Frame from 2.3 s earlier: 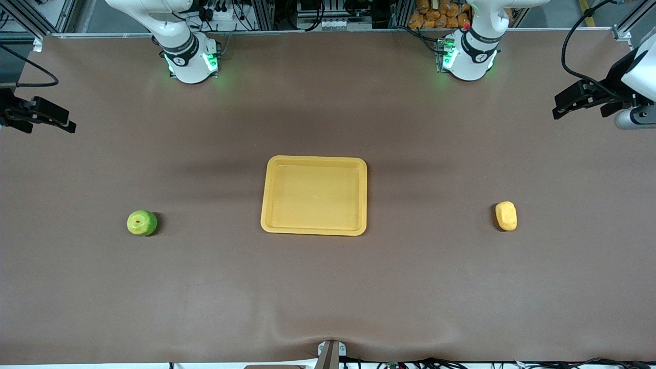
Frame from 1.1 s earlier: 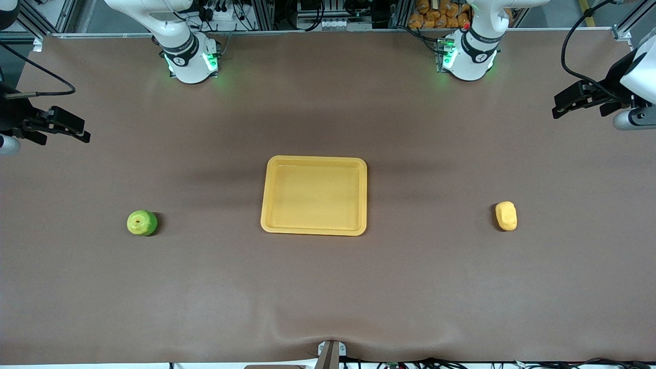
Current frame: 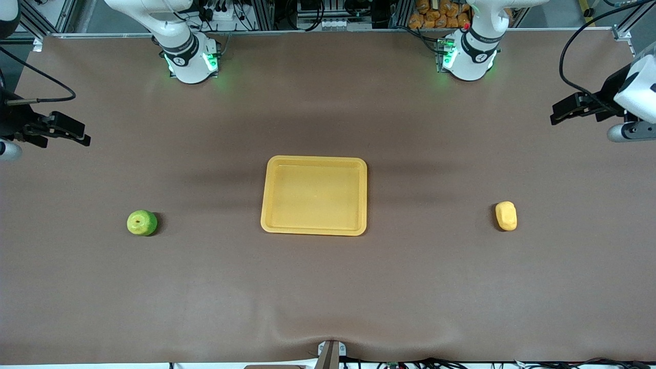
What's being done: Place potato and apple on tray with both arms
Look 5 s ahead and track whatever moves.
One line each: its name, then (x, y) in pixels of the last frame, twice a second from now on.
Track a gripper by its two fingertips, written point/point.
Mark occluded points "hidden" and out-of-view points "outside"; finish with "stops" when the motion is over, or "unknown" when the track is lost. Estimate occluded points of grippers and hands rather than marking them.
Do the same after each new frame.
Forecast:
green apple: (141, 222) (141, 222) (141, 222) (141, 222) (141, 222) (141, 222) (141, 222) (141, 222) (141, 222) (132, 220) (127, 215)
robot's left gripper: (555, 125)/(599, 121) (544, 143)/(584, 140) (526, 170)/(562, 167) (519, 186)/(553, 183) (509, 201)/(541, 198) (506, 214)/(536, 211) (503, 222)/(531, 219) (498, 224)/(525, 221) (500, 223)/(528, 220) (502, 221)/(526, 219) (503, 222)/(518, 221)
robot's right gripper: (49, 144)/(88, 142) (61, 159)/(97, 159) (82, 178)/(115, 177) (105, 192)/(136, 192) (100, 215)/(129, 215) (109, 220)/(137, 220) (122, 221)/(148, 222) (127, 222)/(151, 223) (130, 223)/(151, 223) (117, 225)/(139, 225) (114, 216)/(138, 216)

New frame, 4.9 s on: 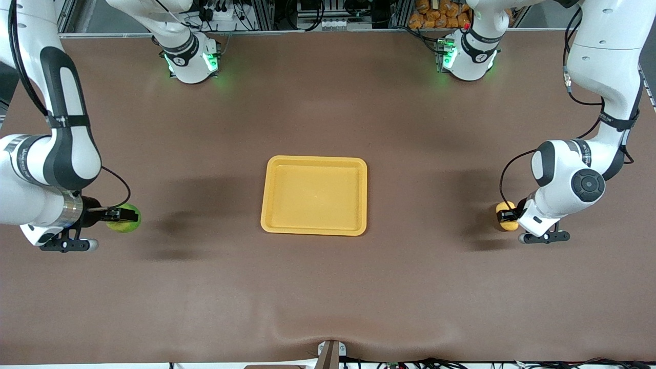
green apple: (124, 217) (155, 210) (197, 204) (229, 199) (255, 197) (281, 195) stops
yellow potato: (507, 215) (502, 215) (495, 210) (473, 204) (441, 198) (410, 193) hidden hidden hidden hidden hidden
robot's left gripper: (503, 222)/(518, 220) (499, 222)/(514, 221) (490, 215)/(505, 215) (474, 211)/(491, 213) (446, 206)/(462, 209) (407, 197)/(424, 199) (373, 188)/(389, 189) (352, 188)/(368, 189) (342, 195)/(357, 195) stops
robot's right gripper: (112, 218)/(135, 218) (142, 207)/(164, 214) (186, 196)/(205, 211) (247, 189)/(258, 210) (280, 184)/(287, 204) (278, 185)/(284, 205) (279, 184)/(285, 204) (281, 181)/(289, 204) (273, 172)/(283, 198) (223, 180)/(239, 202) (173, 186)/(194, 203)

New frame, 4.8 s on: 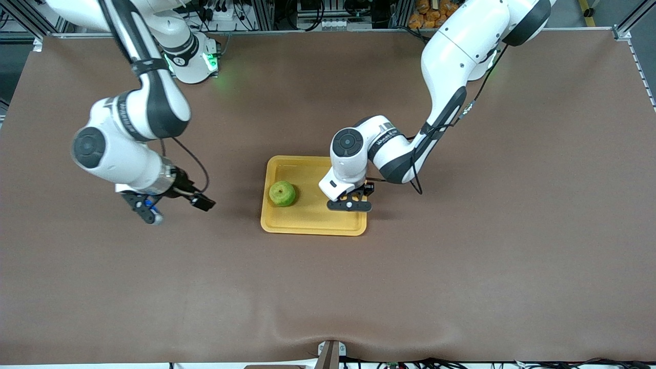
robot's left gripper: (345, 198)/(359, 198) (341, 199)/(364, 200) (354, 210)/(383, 208) (407, 214)/(441, 211) (477, 203)/(515, 197) (530, 181)/(573, 176) (563, 146)/(612, 142) (568, 109)/(617, 104) (562, 101)/(610, 98) stops
robot's right gripper: (191, 186)/(211, 204) (134, 179)/(157, 189) (91, 157)/(121, 162) (58, 143)/(94, 144) (41, 130)/(81, 131) (34, 128)/(75, 129) (33, 127)/(74, 128) stops

